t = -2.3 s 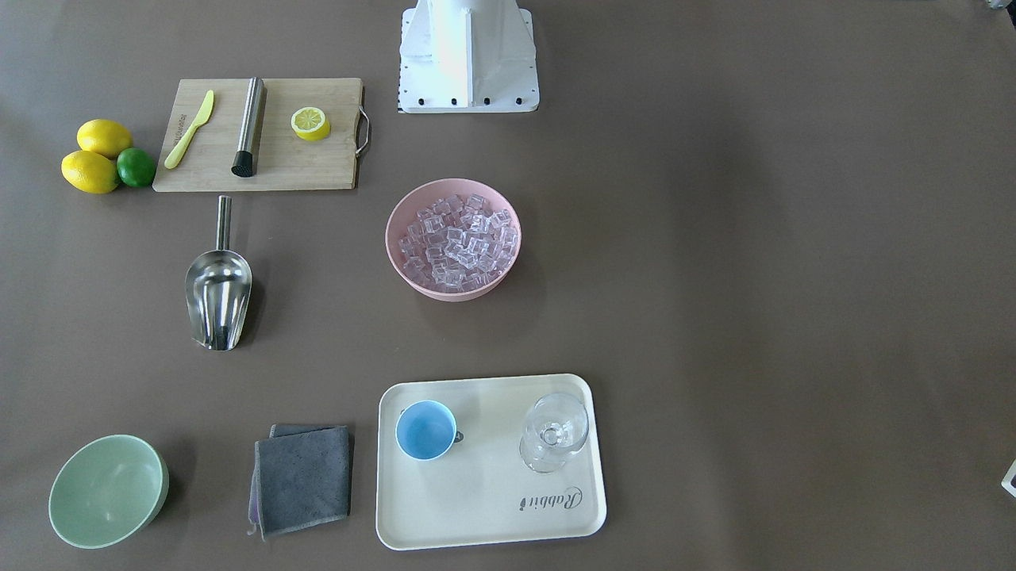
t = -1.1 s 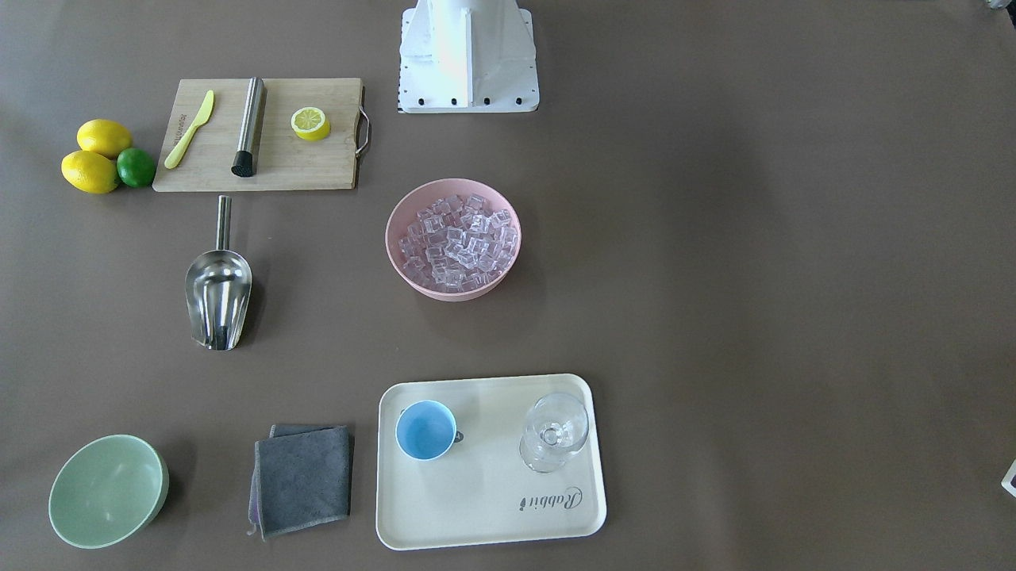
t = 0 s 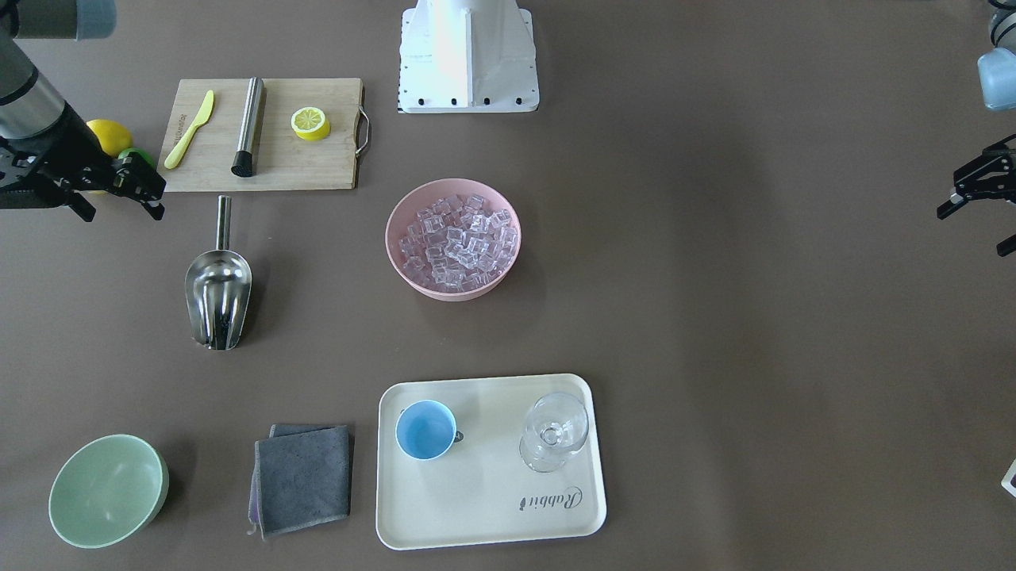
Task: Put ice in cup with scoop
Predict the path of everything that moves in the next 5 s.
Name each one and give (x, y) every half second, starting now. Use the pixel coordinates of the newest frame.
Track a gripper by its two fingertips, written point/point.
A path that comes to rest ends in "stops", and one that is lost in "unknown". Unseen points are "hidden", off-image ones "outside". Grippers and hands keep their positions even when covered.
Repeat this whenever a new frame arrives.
robot's left gripper: (1003, 245)/(947, 213) (935, 253)/(886, 210) (833, 266)/(799, 216) (772, 282)/(750, 228) (686, 281)/(674, 229) (658, 283)/(650, 231) (660, 278)/(655, 226) (652, 273)/(648, 221) (642, 275)/(639, 222) (634, 286)/(629, 233) (612, 304)/(607, 252)
robot's right gripper: (160, 216)/(96, 218) (237, 200)/(177, 204) (248, 219)/(192, 224) (259, 214)/(204, 219) (253, 211)/(199, 216) (245, 216)/(201, 220) (245, 219)/(202, 222) (244, 219)/(210, 222) stops

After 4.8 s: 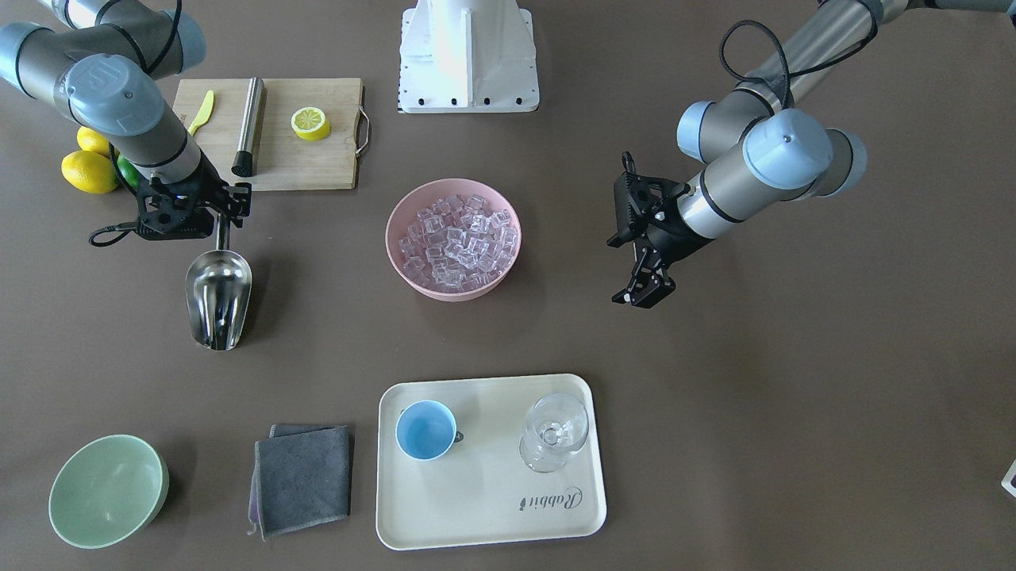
metal ice scoop: (219, 285) (219, 285) (193, 288) (166, 291) (138, 293) (178, 253) (226, 189) (283, 163) (324, 164) (361, 173) (378, 177)
robot's left gripper: (623, 301)/(617, 249) (600, 305)/(597, 253) (582, 295)/(581, 244) (550, 279)/(553, 229) (547, 277)/(551, 228) (550, 278)/(554, 230) (552, 280)/(555, 231) stops
robot's right gripper: (241, 223)/(215, 224) (235, 224)/(222, 224) (229, 211)/(216, 212) (162, 224)/(147, 229) (120, 237)/(105, 244) (121, 211)/(108, 221) (144, 146)/(135, 157) (207, 106)/(200, 118) (258, 105)/(250, 117) (307, 114)/(298, 126) (316, 122)/(308, 133)

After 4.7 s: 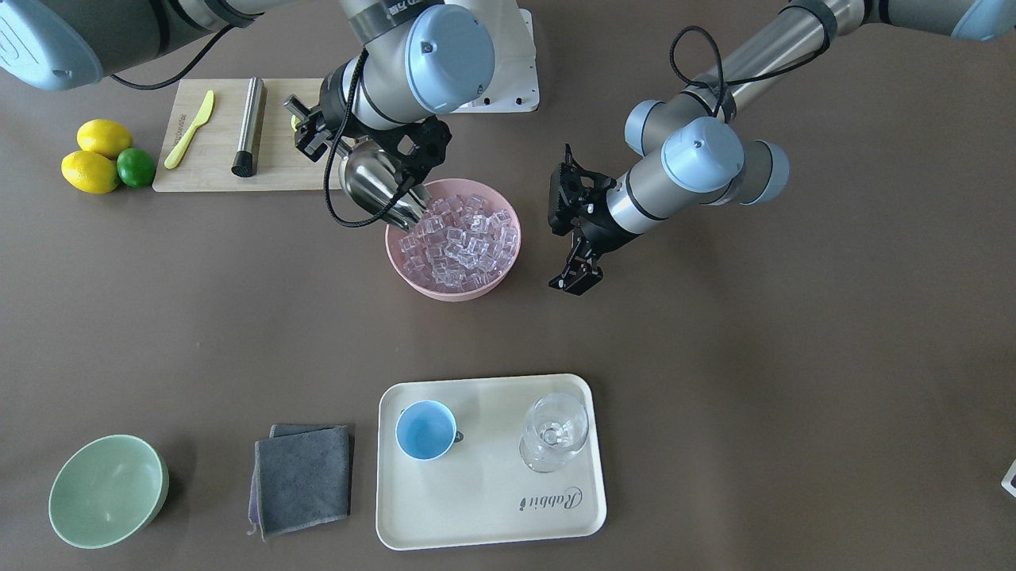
metal ice scoop: (375, 176) (379, 177) (385, 181) (391, 186) (397, 192) (403, 198) (409, 204) (419, 209) (431, 214) (440, 217) (447, 218)
pink bowl of ice cubes: (452, 239) (452, 239) (452, 239) (452, 239) (452, 239) (452, 239) (452, 239) (458, 239) (467, 237) (474, 236) (480, 235)
robot's right gripper: (313, 118)/(304, 130) (319, 122)/(311, 133) (326, 125)/(318, 136) (332, 132)/(324, 143) (336, 136)/(328, 147) (341, 146)/(334, 158) (347, 154)/(340, 166) (367, 168)/(360, 179) (370, 175)/(364, 186) (375, 185)/(370, 196) (376, 188)/(371, 199)

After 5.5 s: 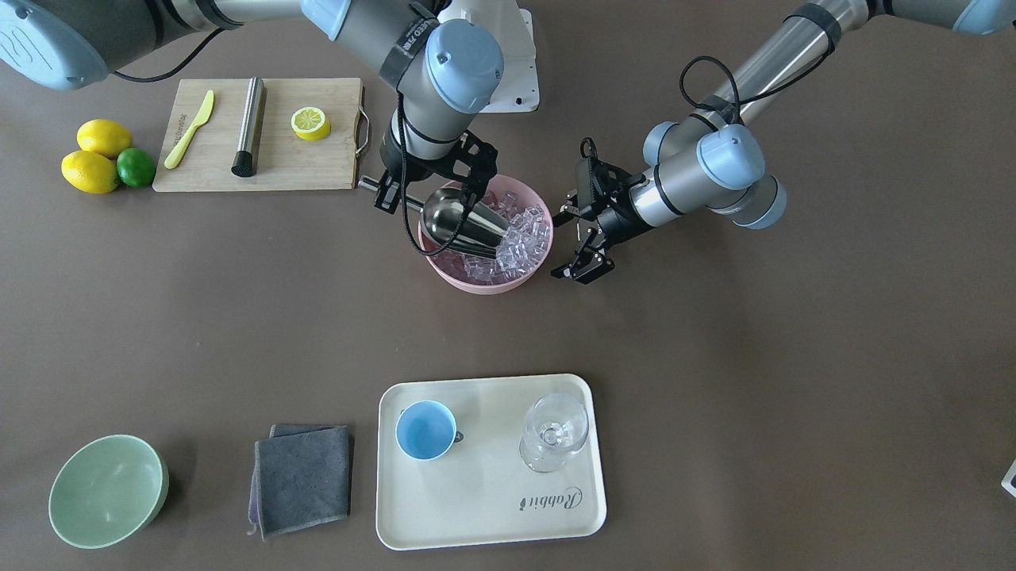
metal ice scoop: (454, 219) (454, 213) (457, 209) (457, 205) (452, 202) (453, 203) (462, 208) (462, 204) (457, 192) (461, 196) (470, 205)
robot's right gripper: (386, 190)/(381, 201) (385, 191)/(381, 202) (384, 193)/(380, 204) (384, 183)/(380, 195) (375, 170)/(371, 182) (384, 169)/(380, 181) (395, 174)/(390, 186) (398, 173)/(393, 185) (390, 151)/(384, 162) (401, 141)/(393, 151) (411, 148)/(402, 158)

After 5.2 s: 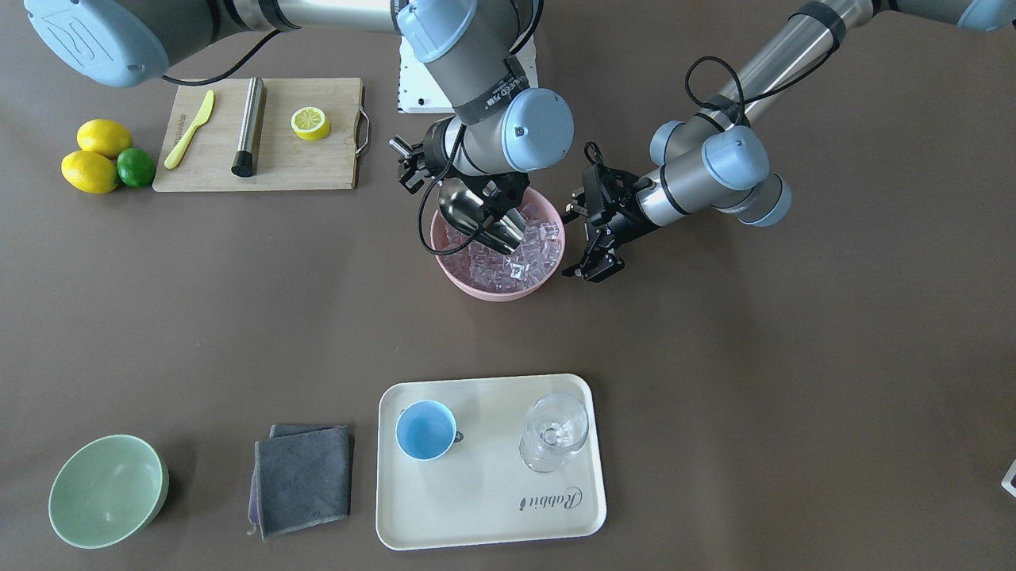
metal ice scoop: (473, 209) (474, 209) (469, 207) (456, 201) (452, 202) (457, 210) (463, 218) (473, 228) (484, 238) (486, 243) (489, 248)
pink bowl of ice cubes: (497, 241) (501, 242) (503, 243) (503, 243) (503, 243) (503, 243) (503, 243) (508, 249) (514, 257) (514, 262) (513, 267)
robot's right gripper: (414, 153)/(405, 162) (421, 153)/(412, 162) (411, 144)/(402, 153) (397, 131)/(388, 139) (396, 136)/(386, 145) (393, 150)/(384, 159) (403, 159)/(395, 168) (420, 171)/(412, 181) (426, 186)/(418, 196) (425, 196)/(419, 207) (419, 213)/(414, 224)

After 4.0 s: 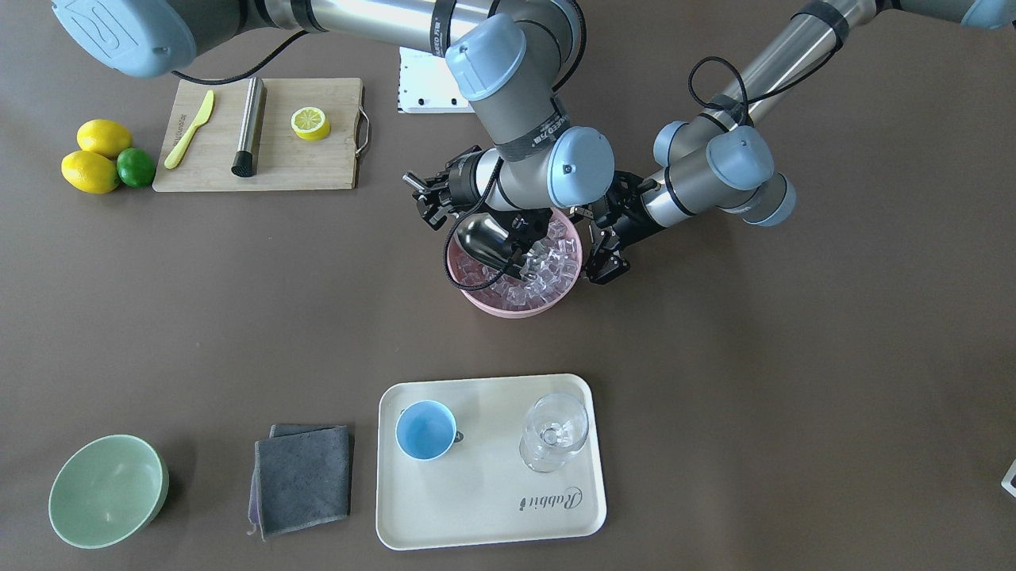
metal ice scoop: (484, 238) (486, 243) (489, 248) (475, 241) (459, 231) (444, 220) (434, 198) (422, 180) (387, 223) (352, 266) (340, 301)
pink bowl of ice cubes: (514, 257) (514, 262) (513, 267) (505, 263) (495, 258) (488, 254) (493, 256) stops
robot's left gripper: (572, 278)/(563, 230) (571, 277)/(563, 229) (571, 277)/(563, 229) (571, 277)/(563, 229) (571, 277)/(563, 229) (572, 277)/(563, 229) (571, 277)/(563, 229) (577, 277)/(569, 228) (593, 275)/(583, 225) (602, 274)/(587, 223) (627, 269)/(606, 218)
robot's right gripper: (426, 186)/(419, 196) (425, 197)/(419, 207) (419, 213)/(413, 224) (392, 208)/(387, 219) (384, 216)/(379, 226) (368, 205)/(364, 216) (366, 190)/(362, 201) (358, 181)/(352, 193) (288, 207)/(278, 217) (274, 213)/(262, 222) (290, 227)/(277, 236)

